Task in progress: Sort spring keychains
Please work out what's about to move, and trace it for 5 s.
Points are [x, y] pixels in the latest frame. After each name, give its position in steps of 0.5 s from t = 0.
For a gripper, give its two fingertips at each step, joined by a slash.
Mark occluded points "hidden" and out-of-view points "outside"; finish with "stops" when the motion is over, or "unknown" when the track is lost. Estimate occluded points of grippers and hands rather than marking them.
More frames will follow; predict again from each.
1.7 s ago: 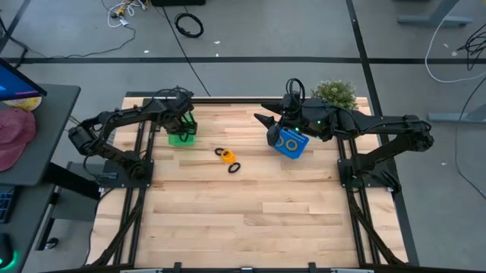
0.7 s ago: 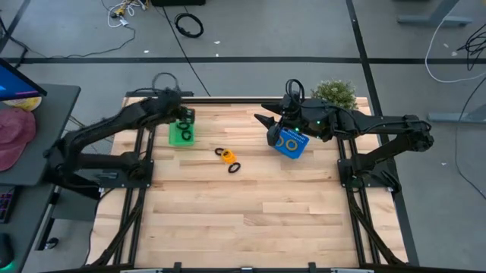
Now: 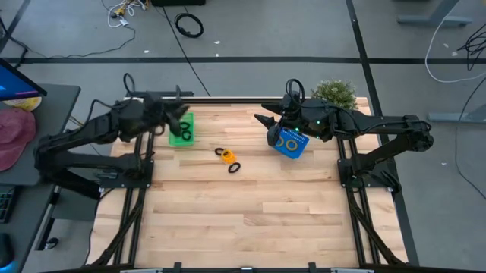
robot's left gripper: [186, 102]/[190, 106] [196, 132]/[195, 134] [208, 137]/[208, 138] [229, 139]/[229, 140] [240, 133]/[240, 134] [230, 104]/[230, 104] [221, 100]/[222, 101] [214, 114]/[220, 115] [211, 129]/[221, 132] [213, 135]/[222, 139] [212, 137]/[221, 141]
robot's right gripper: [255, 115]/[262, 106] [253, 119]/[259, 109] [259, 120]/[264, 109] [264, 118]/[269, 107] stops

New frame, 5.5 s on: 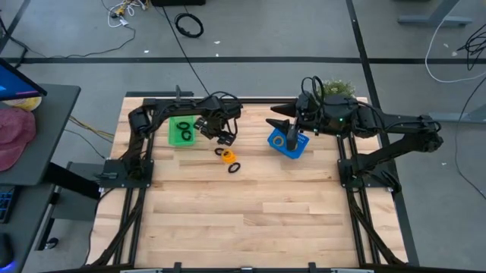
black spring keychain: [220, 152] [220, 152] [219, 152] [219, 152] [219, 150] [219, 146] [218, 136] [214, 121] hidden hidden hidden
robot's left gripper: [211, 139]/[219, 144] [211, 142]/[218, 147] [213, 142]/[221, 147] [209, 148]/[217, 153] [213, 150]/[215, 152] [214, 149]/[216, 150] [212, 137]/[214, 138] [200, 113]/[202, 114] [166, 103]/[168, 103] [162, 99]/[164, 99] [170, 100]/[171, 100]

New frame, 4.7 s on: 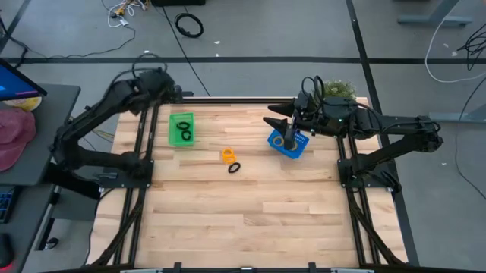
robot's left gripper: [163, 95]/[165, 94] [171, 106]/[173, 106] [175, 114]/[177, 114] [177, 134]/[179, 134] [177, 137]/[179, 137] [179, 133]/[182, 133] [177, 118]/[187, 117] [170, 88]/[179, 93] [189, 121]/[188, 132] [214, 126]/[214, 133] [245, 132]/[245, 136]
robot's right gripper: [263, 118]/[268, 107] [263, 118]/[268, 107] [263, 118]/[268, 107] [263, 118]/[268, 107] [263, 118]/[268, 107] [263, 118]/[268, 107] [263, 118]/[268, 107] [263, 118]/[268, 107] [263, 118]/[268, 107] [264, 117]/[268, 107] [282, 112]/[286, 101]

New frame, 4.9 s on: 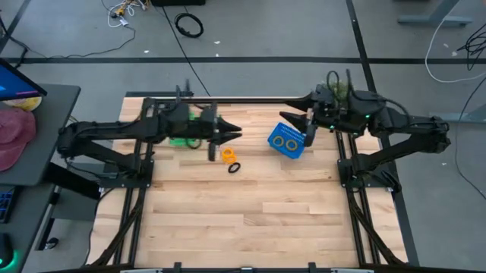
orange spring keychain: [228, 153] [228, 153] [228, 153] [228, 153] [228, 153] hidden hidden hidden [235, 123] [236, 113] [243, 108]
robot's left gripper: [241, 130]/[242, 134] [233, 135]/[234, 138] [225, 134]/[226, 141] [225, 145]/[224, 151] [229, 151]/[228, 157] [229, 153]/[228, 158] [228, 154]/[228, 155] [229, 151]/[229, 152] [234, 133]/[234, 135] [235, 115]/[235, 117] [240, 115]/[239, 118]
robot's right gripper: [279, 112]/[283, 101] [282, 115]/[285, 104] [277, 117]/[281, 106] [276, 117]/[280, 106] [276, 116]/[280, 105] [276, 116]/[280, 105] [276, 116]/[280, 105] [276, 116]/[280, 105] [276, 116]/[280, 105] [272, 115]/[276, 103] [261, 108]/[268, 92]

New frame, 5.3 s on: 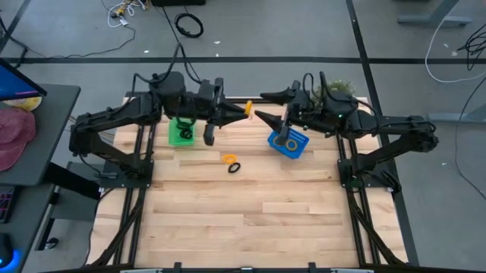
orange spring keychain: [248, 108] [256, 114] [258, 116] [260, 114] [275, 116] [303, 114] [308, 95] [306, 89] [293, 109] [285, 127] [283, 136]
robot's left gripper: [248, 113]/[247, 115] [255, 119]/[254, 122] [257, 122]/[257, 125] [256, 119]/[255, 125] [241, 110]/[241, 123] [227, 102]/[230, 115] stops
robot's right gripper: [255, 111]/[261, 95] [253, 112]/[258, 96] [253, 111]/[255, 104] [254, 109]/[255, 106] [268, 114]/[268, 111] [298, 107]/[299, 105] [308, 85]/[310, 84] [309, 78]/[310, 76] [292, 110]/[293, 108] [287, 128]/[288, 127] [286, 135]/[288, 134]

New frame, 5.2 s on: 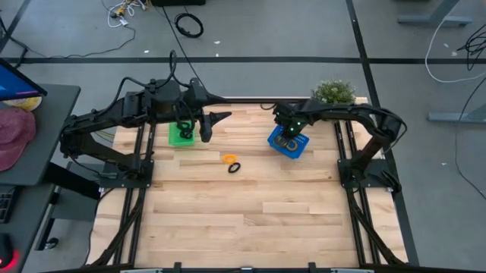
robot's left gripper: [227, 100]/[231, 113] [227, 100]/[231, 113] [226, 102]/[230, 114] [226, 102]/[230, 114] [227, 102]/[230, 115] [230, 110]/[233, 122] [219, 109]/[228, 113] [220, 141]/[227, 144] [221, 152]/[228, 156] stops
robot's right gripper: [285, 139]/[287, 138] [282, 140]/[284, 138] [283, 141]/[287, 136] [283, 133]/[286, 127] [290, 135]/[290, 126] [292, 125]/[291, 117] [291, 122]/[290, 114] [287, 123]/[286, 116] stops

